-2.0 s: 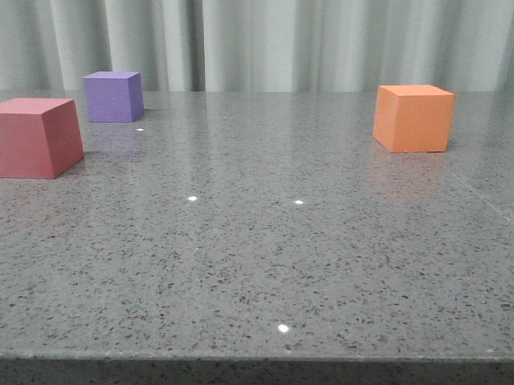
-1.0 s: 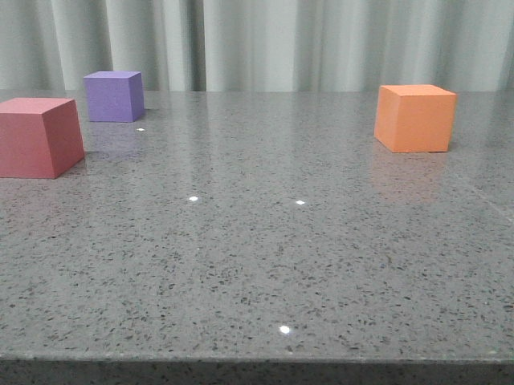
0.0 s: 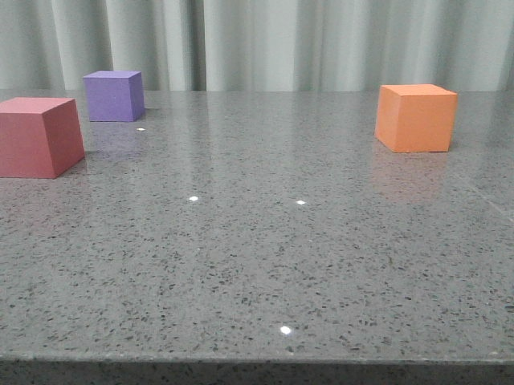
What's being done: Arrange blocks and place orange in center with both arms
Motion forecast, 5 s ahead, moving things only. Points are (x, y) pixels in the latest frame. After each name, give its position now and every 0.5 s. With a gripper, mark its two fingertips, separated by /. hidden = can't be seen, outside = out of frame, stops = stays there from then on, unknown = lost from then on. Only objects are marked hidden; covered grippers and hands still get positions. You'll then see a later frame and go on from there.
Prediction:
orange block: (415, 118) (415, 118) (415, 118) (414, 118) (414, 118) (343, 106) (252, 90) (226, 104) (222, 111) stops
robot's right gripper: outside (471, 8)/outside (399, 55)/(457, 52) (399, 74)/(455, 71) (386, 112)/(438, 113) (353, 65)/(395, 69) (227, 72)/(269, 76) (207, 98)/(248, 102) (201, 99)/(254, 105) (186, 18)/(242, 30) outside

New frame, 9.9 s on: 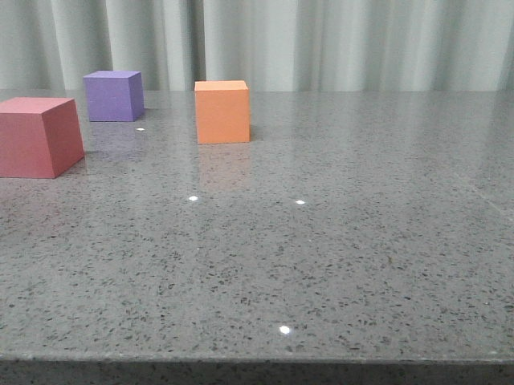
orange block: (222, 111) (222, 111) (222, 111) (222, 111) (222, 111) (220, 111) (203, 66) (121, 49) (76, 71) (79, 94) (82, 111)
robot's left gripper: outside outside (174, 13)/outside (196, 52)/(253, 44) (194, 73)/(250, 68) (196, 104)/(247, 102) (200, 58)/(240, 60) (113, 42)/(154, 42) (39, 49)/(79, 45) (61, 101)/(97, 97) (58, 113)/(108, 109)

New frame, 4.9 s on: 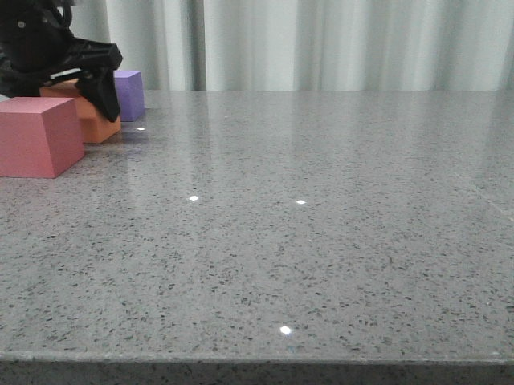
robot's left gripper: (61, 108)/(103, 105) (48, 69)/(102, 64) outside outside outside outside outside outside outside outside outside

